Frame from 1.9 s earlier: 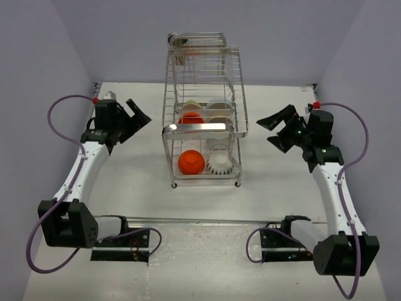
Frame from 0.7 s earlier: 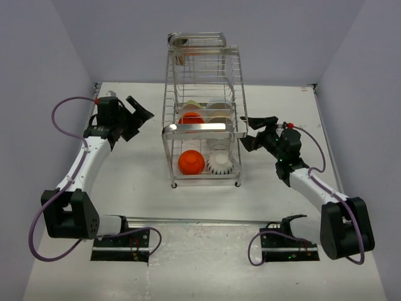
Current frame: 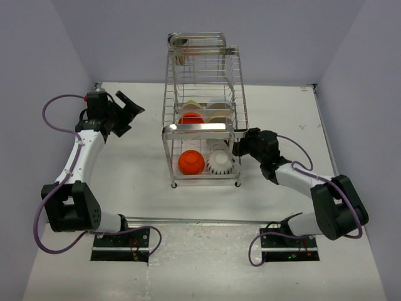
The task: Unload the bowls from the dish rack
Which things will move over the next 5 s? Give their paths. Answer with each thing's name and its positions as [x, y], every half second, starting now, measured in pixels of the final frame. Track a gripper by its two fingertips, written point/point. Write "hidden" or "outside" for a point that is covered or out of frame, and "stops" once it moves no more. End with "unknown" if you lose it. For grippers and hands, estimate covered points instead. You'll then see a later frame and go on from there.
white bowl with flower pattern: [217, 143] [217, 143] [217, 143] [217, 143] [218, 143] [219, 143] [217, 144] [215, 144] [229, 132] [258, 128] [300, 131]
robot's left gripper: [131, 126]/[143, 110] [130, 126]/[143, 110] [130, 126]/[143, 110] [129, 125]/[141, 109] [132, 128]/[143, 112] [133, 132]/[144, 116] [135, 132]/[146, 117] [137, 134]/[148, 120] [140, 131]/[150, 117] [146, 124]/[156, 111] [146, 126]/[158, 114]
robot's right gripper: [226, 130]/[225, 140] [224, 126]/[222, 136] [218, 123]/[217, 131] [221, 127]/[220, 133] [220, 127]/[219, 129] [220, 129]/[220, 131] [217, 129]/[217, 130] [212, 127]/[212, 128] [220, 120]/[220, 121] [255, 116]/[256, 117] [291, 124]/[292, 125]

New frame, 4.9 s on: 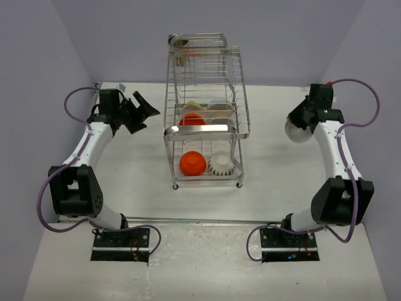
white bowl with flower pattern: [299, 129] [309, 142] [313, 149] [311, 151] stops
robot's left gripper: [146, 125]/[159, 112] [144, 124]/[157, 113] [150, 127]/[163, 115] [164, 127]/[173, 113] [176, 129]/[179, 111] [190, 124]/[189, 110] [184, 123]/[183, 111] [192, 118]/[192, 106] [193, 118]/[194, 106] [192, 116]/[193, 107] [187, 118]/[188, 110]
robot's right gripper: [289, 118]/[290, 119] [305, 141]/[306, 142] [302, 151]/[303, 152] [300, 149]/[301, 150] [296, 147]/[304, 150] [295, 128]/[311, 136] [283, 100]/[299, 110] [276, 106]/[291, 115] [276, 110]/[291, 119] [277, 112]/[292, 120] [277, 115]/[292, 123]

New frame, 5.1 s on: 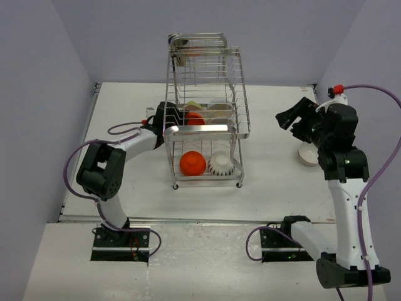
orange bowl: [193, 123] [194, 122] [193, 123] [183, 122] [181, 122] [142, 106] [122, 122] [108, 130] [103, 133] [100, 136] [100, 136]
tan bowl: [221, 116] [221, 116] [221, 116] [213, 123] [213, 123] [214, 127] stops
green bowl with white interior: [192, 112] [192, 112] [192, 112] [185, 117] stops
metal dish rack: [206, 113] [206, 113] [206, 113] [199, 118] stops
robot's left gripper: [187, 118]/[188, 111] [194, 113]/[194, 112] [192, 117]/[192, 116] [179, 114]/[179, 114] [177, 114]/[177, 114] [147, 99]/[147, 99] [126, 121]/[126, 120] [118, 123]/[118, 123] [111, 135]/[111, 135] [110, 133]/[115, 130] [108, 127]/[120, 118]
robot's right gripper: [278, 115]/[294, 123] [279, 116]/[295, 124] [276, 118]/[291, 126] [265, 117]/[278, 126] [258, 113]/[269, 123] [247, 117]/[254, 129] [234, 118]/[234, 129] [222, 121]/[222, 129] [221, 119]/[220, 128] [219, 115]/[218, 124] [217, 117]/[216, 124]

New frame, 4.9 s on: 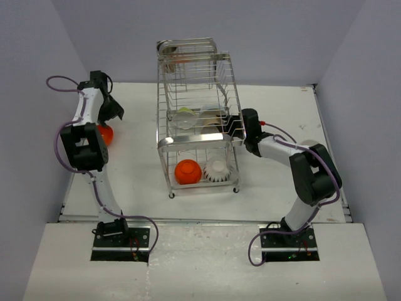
tan bowl: [213, 127] [213, 127] [212, 127] [212, 127] [208, 124] [210, 122] [241, 116] [272, 111] [289, 117] [301, 122] [305, 126]
robot's left gripper: [109, 128]/[120, 120] [110, 121]/[121, 111] [112, 119]/[123, 108] [115, 124]/[126, 113] [117, 126]/[128, 116] [119, 131]/[130, 120] [123, 121]/[133, 109] [146, 116]/[153, 104] [160, 112]/[166, 100] stops
robot's right gripper: [217, 116]/[216, 124] [215, 117]/[214, 122] [214, 117]/[213, 119] [213, 117]/[213, 118] [210, 111]/[210, 112] [211, 115]/[210, 116] [226, 112]/[226, 113] [267, 103]/[268, 104] [278, 117]/[279, 118] [290, 120]/[292, 121] [292, 128]/[294, 128]

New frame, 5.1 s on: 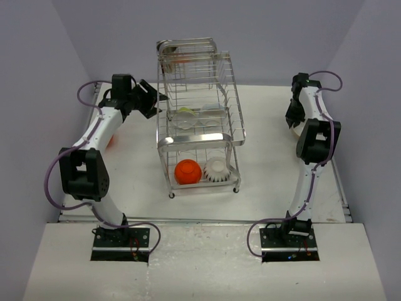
tan bowl: [305, 127] [306, 129] [308, 122] [310, 124] [311, 139] [312, 149] [313, 152] stops
robot's left gripper: [162, 109]/[168, 98] [163, 110]/[169, 99] [165, 110]/[172, 99] [167, 111]/[174, 99] [167, 114]/[174, 103] [167, 114]/[174, 103] [167, 114]/[174, 103] [167, 114]/[174, 103] [167, 117]/[174, 106] [166, 121]/[174, 109] [178, 134]/[180, 121]
robot's right gripper: [292, 128]/[294, 129] [293, 130]/[294, 131] [296, 123]/[297, 123] [299, 121]/[300, 121] [299, 142]/[301, 142] [303, 150]/[304, 150] [303, 151]/[305, 151] [303, 151]/[305, 152] [302, 147]/[309, 150] [296, 131]/[308, 135] [265, 100]/[271, 109]

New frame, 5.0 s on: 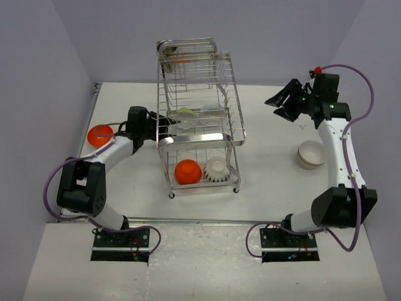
green bowl with white interior: [185, 118] [185, 118] [185, 117] [186, 117] [186, 117] [186, 116] [186, 115] [187, 109] [183, 105] [168, 97] [133, 114]
robot's left gripper: [177, 134]/[179, 122] [184, 125]/[181, 112] [181, 118]/[178, 107] [184, 109]/[181, 100] [185, 109]/[183, 103] [186, 107]/[186, 107] [186, 106]/[186, 106] [185, 104]/[185, 104] [179, 95]/[179, 94] [163, 87]/[163, 87] [140, 96]/[140, 95]
robot's right gripper: [267, 102]/[274, 111] [240, 104]/[236, 114] [249, 89]/[243, 96] [250, 98]/[244, 105] [257, 103]/[251, 109] [261, 103]/[254, 110] [257, 98]/[250, 105] [250, 101]/[244, 109] [246, 104]/[241, 113] [243, 95]/[240, 105] [225, 106]/[223, 115]

